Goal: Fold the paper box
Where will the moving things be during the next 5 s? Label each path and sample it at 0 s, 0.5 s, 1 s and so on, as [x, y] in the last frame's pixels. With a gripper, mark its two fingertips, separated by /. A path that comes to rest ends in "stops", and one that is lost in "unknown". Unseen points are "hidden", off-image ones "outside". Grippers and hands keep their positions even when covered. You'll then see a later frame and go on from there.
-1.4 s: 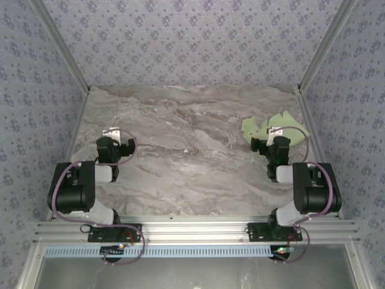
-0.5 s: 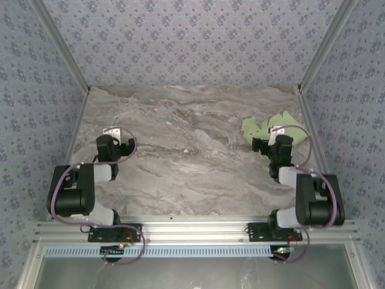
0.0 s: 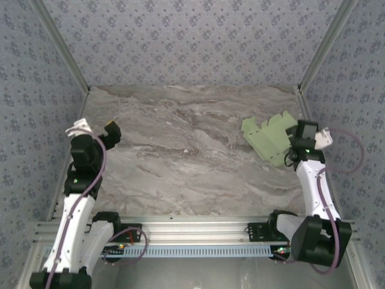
light green paper box: [272, 138] [271, 136] [271, 134] [245, 136] [203, 140] [188, 142] [175, 144] [189, 166] [203, 170] [202, 170] [197, 170]
robot's left gripper: [90, 134]/[111, 123] [102, 155]/[120, 143] [104, 157]/[122, 145] [106, 159]/[123, 147] [136, 158]/[150, 150] [150, 168]/[164, 162] [148, 154]/[164, 152] [140, 126]/[160, 131] [152, 142]/[169, 145] [156, 145]/[172, 147] [156, 144]/[173, 146]
robot's right gripper: [296, 131]/[306, 152] [288, 147]/[293, 167] [276, 153]/[279, 159] [263, 157]/[263, 157] [227, 149]/[227, 149] [217, 149]/[217, 149] [210, 144]/[210, 144] [213, 143]/[213, 140] [228, 126]/[240, 119] [229, 157]/[237, 158] [213, 152]/[214, 151]

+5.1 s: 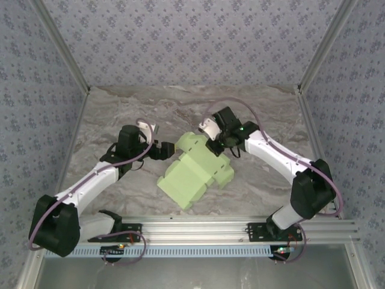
light green paper box: [196, 170] [205, 175] [215, 181] [213, 181] [205, 167] [207, 153] [205, 149] [207, 148] [211, 149] [213, 149] [210, 145]
robot's left gripper: [158, 143]/[174, 146] [166, 142]/[182, 147] [168, 153]/[183, 155] [186, 160]/[192, 161] [177, 146]/[178, 146] [174, 137]/[175, 137] [174, 135]/[174, 135] [170, 135]/[178, 136] [156, 141]/[175, 145] [158, 144]/[175, 151] [158, 149]/[174, 157]
robot's right gripper: [209, 146]/[210, 145] [211, 147]/[212, 145] [217, 142]/[219, 137] [225, 131]/[244, 119] [232, 113]/[250, 123] [202, 113]/[209, 130] [200, 117]/[202, 128] [201, 123]/[201, 124] [204, 133]/[204, 134] [201, 122]/[201, 122] [195, 126]/[196, 127]

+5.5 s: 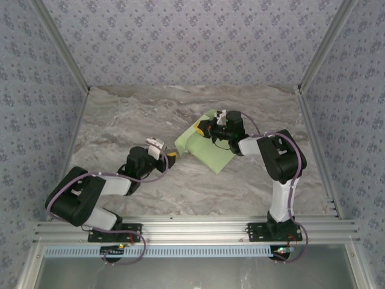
light green paper box: [208, 142] [208, 143] [210, 144] [209, 144] [206, 148] [206, 153] [206, 158] [197, 164] [193, 164] stops
robot's left gripper: [166, 148]/[175, 154] [175, 149]/[180, 152] [181, 148]/[185, 152] [181, 148]/[187, 153] [179, 148]/[186, 153] [179, 149]/[186, 153] [182, 149]/[187, 151] [183, 146]/[187, 147] [183, 143]/[184, 144] [180, 144]/[181, 144] [186, 144]/[187, 145]
robot's right gripper: [195, 126]/[195, 126] [193, 127]/[193, 128] [193, 129]/[193, 129] [193, 131]/[193, 131] [192, 133]/[193, 133] [195, 137]/[195, 137] [199, 140]/[199, 140] [198, 143]/[199, 145] [204, 149]/[209, 157] [230, 131]/[240, 139] [206, 140]/[214, 141]

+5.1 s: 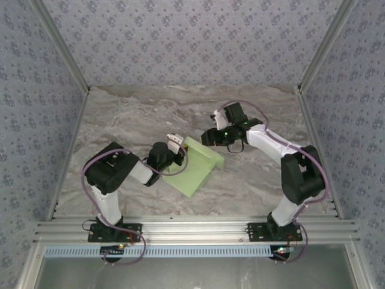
robot's left gripper: [186, 144]/[187, 145] [184, 144]/[186, 146] [180, 146]/[184, 149] [180, 145]/[183, 146] [181, 141]/[185, 144] [182, 143]/[187, 146] [186, 141]/[189, 142] [183, 145]/[189, 148] [176, 147]/[184, 152] [168, 148]/[180, 154] [171, 140]/[183, 146]
robot's right gripper: [202, 142]/[209, 142] [196, 149]/[201, 148] [196, 149]/[201, 148] [193, 150]/[198, 149] [194, 147]/[199, 147] [198, 145]/[203, 144] [198, 145]/[203, 145] [204, 142]/[210, 143] [204, 143]/[209, 144] [203, 145]/[209, 145] [202, 146]/[208, 146]

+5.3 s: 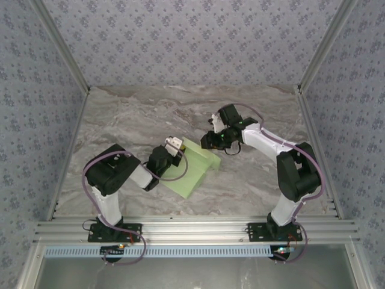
light green paper box: [189, 166] [189, 164] [189, 165] [188, 166] [188, 166] [188, 165] [189, 163] [184, 160] [181, 158] [178, 155] [176, 154]
robot's left gripper: [177, 142]/[183, 145] [179, 143]/[179, 144] [181, 146]/[182, 146] [182, 145]/[183, 146] [181, 145]/[183, 146] [180, 146]/[181, 147] [177, 145]/[178, 145] [173, 144]/[174, 145] [169, 140]/[171, 141] stops
robot's right gripper: [201, 147]/[207, 147] [201, 147]/[207, 147] [198, 141]/[207, 141] [187, 145]/[195, 144] [184, 144]/[193, 143] [184, 144]/[192, 144] [197, 139]/[206, 139] [223, 143]/[234, 141] [209, 148]/[217, 140] [199, 153]/[205, 144] [195, 148]/[201, 141]

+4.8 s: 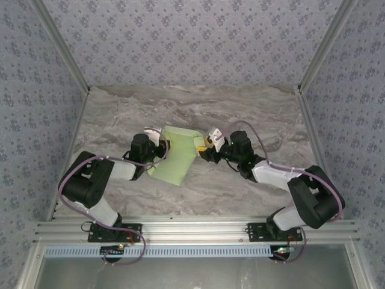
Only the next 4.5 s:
light green paper box: [176, 154] [176, 153] [175, 152] [177, 152] [181, 153] [184, 154] [183, 157] [182, 161] [185, 160] [188, 159]
robot's left gripper: [169, 140]/[170, 141] [167, 140]/[168, 140] [167, 140]/[168, 140] [166, 141]/[167, 141] [164, 144]/[165, 144] [162, 145]/[171, 144] [139, 134]/[158, 131] [157, 129]/[172, 129] [174, 133]/[181, 134] [180, 133]/[186, 133]
robot's right gripper: [198, 148]/[203, 141] [193, 147]/[199, 140] [193, 146]/[199, 139] [189, 141]/[193, 136] [189, 136]/[195, 133] [194, 133]/[197, 132] [191, 137]/[194, 135] [188, 143]/[192, 140] [191, 142]/[196, 139] [197, 137]/[199, 137]

